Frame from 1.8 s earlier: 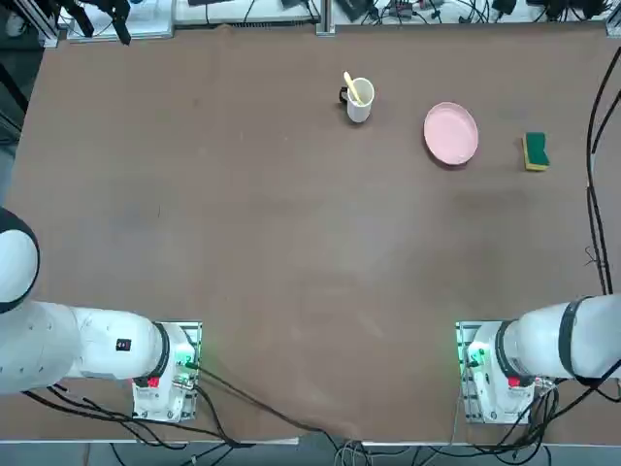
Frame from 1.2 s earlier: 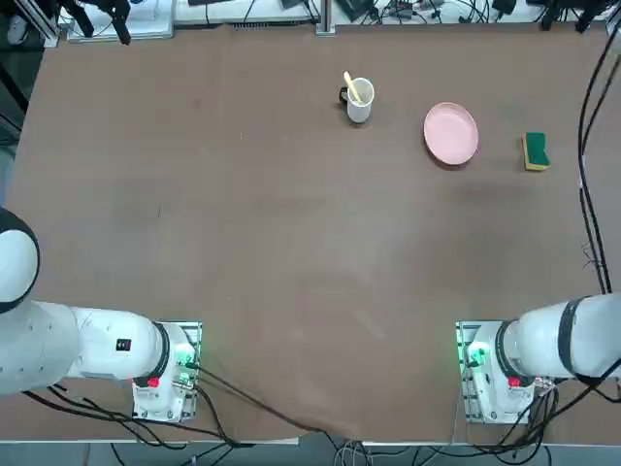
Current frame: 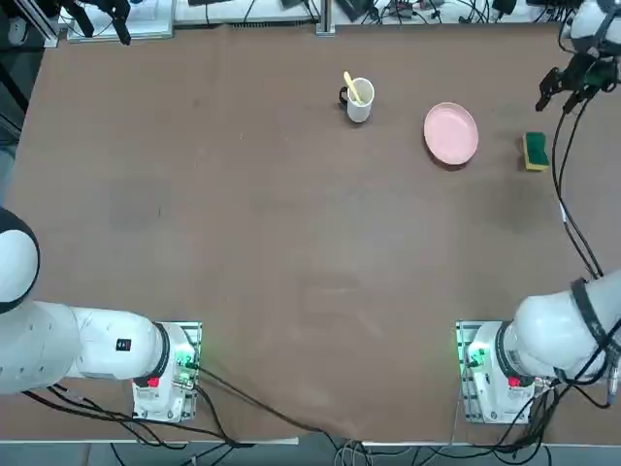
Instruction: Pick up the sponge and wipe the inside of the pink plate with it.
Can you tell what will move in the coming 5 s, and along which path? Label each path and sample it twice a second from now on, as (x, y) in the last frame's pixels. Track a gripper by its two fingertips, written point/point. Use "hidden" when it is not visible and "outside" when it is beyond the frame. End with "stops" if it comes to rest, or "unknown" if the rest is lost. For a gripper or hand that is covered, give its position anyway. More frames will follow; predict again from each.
green and yellow sponge: (536, 151) (536, 151) (536, 151) (536, 151) (536, 151) (539, 143) (511, 116) (457, 117) (447, 139) (451, 145) (460, 146)
right gripper: (539, 110)/(566, 113) (533, 131)/(556, 133) (530, 140)/(551, 143) (527, 147)/(547, 150) (526, 150)/(543, 150) (531, 143)/(543, 142) (505, 116)/(516, 115) (452, 118)/(462, 118) (443, 138)/(452, 138) (447, 143)/(456, 144) (457, 143)/(467, 144)

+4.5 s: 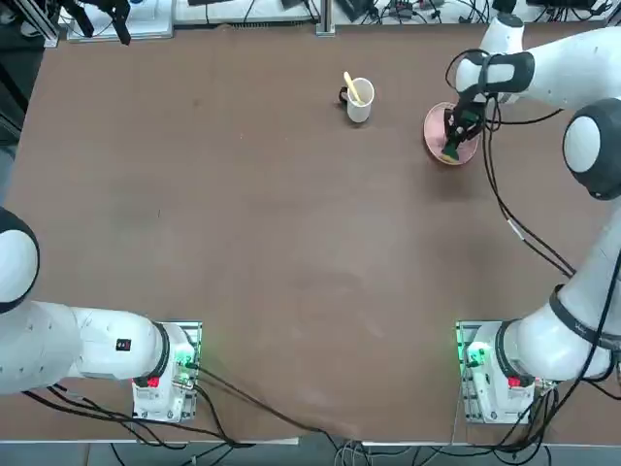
green and yellow sponge: (451, 145) (460, 146) (463, 143) (460, 130) (440, 119) (434, 125) (433, 135) (436, 142) (447, 146) (452, 140) (456, 135)
right gripper: (447, 143)/(456, 144) (457, 143)/(467, 144) (460, 140)/(470, 141) (456, 127)/(466, 128) (435, 118)/(444, 119) (431, 123)/(441, 124) (429, 133)/(439, 134) (433, 140)/(442, 141) (445, 145)/(455, 147) (449, 139)/(459, 140) (453, 133)/(463, 134)

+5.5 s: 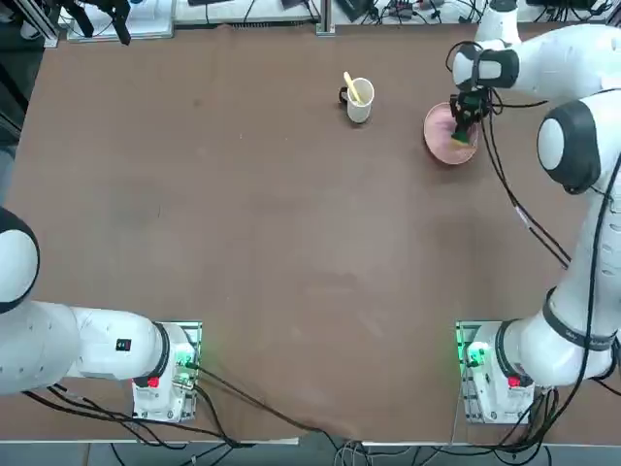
green and yellow sponge: (461, 129) (445, 124) (436, 127) (439, 136) (446, 145) (457, 145) (465, 144) (461, 128) (453, 116) (483, 108) (506, 124)
right gripper: (457, 127)/(467, 128) (441, 123)/(451, 124) (432, 125)/(442, 126) (435, 135)/(445, 136) (443, 145)/(453, 147) (455, 144)/(465, 146) (461, 140)/(472, 142) (457, 125)/(467, 127) (448, 115)/(458, 116) (478, 106)/(488, 107) (501, 123)/(512, 124)

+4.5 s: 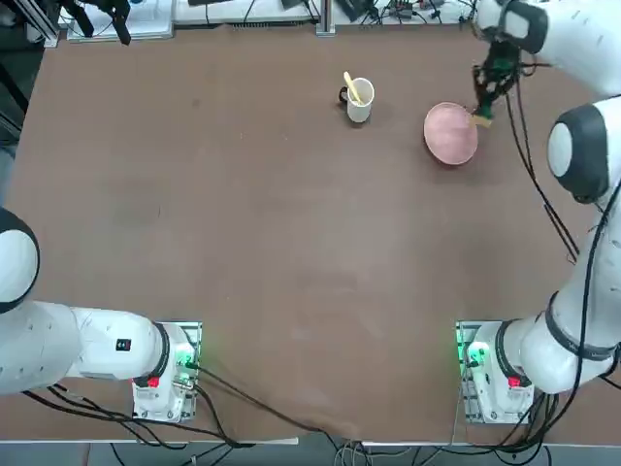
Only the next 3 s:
green and yellow sponge: (483, 108) (506, 124) (530, 140) (530, 145) (523, 149) stops
right gripper: (478, 106)/(488, 107) (501, 123)/(512, 124) (523, 140)/(536, 140) (520, 146)/(538, 146) (519, 127)/(543, 126) (525, 80)/(554, 77) (531, 47)/(561, 43)

